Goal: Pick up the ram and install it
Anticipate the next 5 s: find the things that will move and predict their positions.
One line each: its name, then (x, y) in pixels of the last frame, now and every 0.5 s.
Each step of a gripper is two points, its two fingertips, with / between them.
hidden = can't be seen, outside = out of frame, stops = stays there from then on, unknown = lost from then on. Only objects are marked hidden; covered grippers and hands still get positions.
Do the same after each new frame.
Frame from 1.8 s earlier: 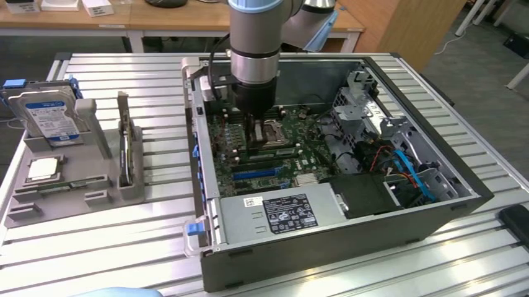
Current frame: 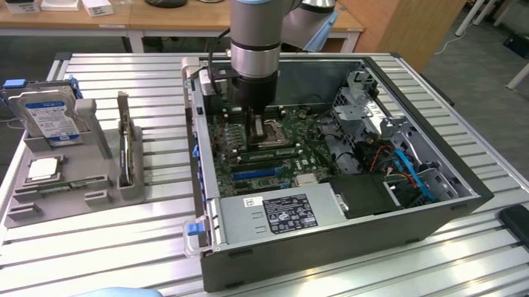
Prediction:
gripper: (250, 150)/(250, 150) (250, 147)/(250, 147) (251, 145)/(251, 145) (264, 138)/(264, 138) (268, 133)/(268, 133) (270, 128)/(270, 128) (273, 125)/(273, 125) (276, 123)/(276, 123) (280, 120)/(280, 120) stops

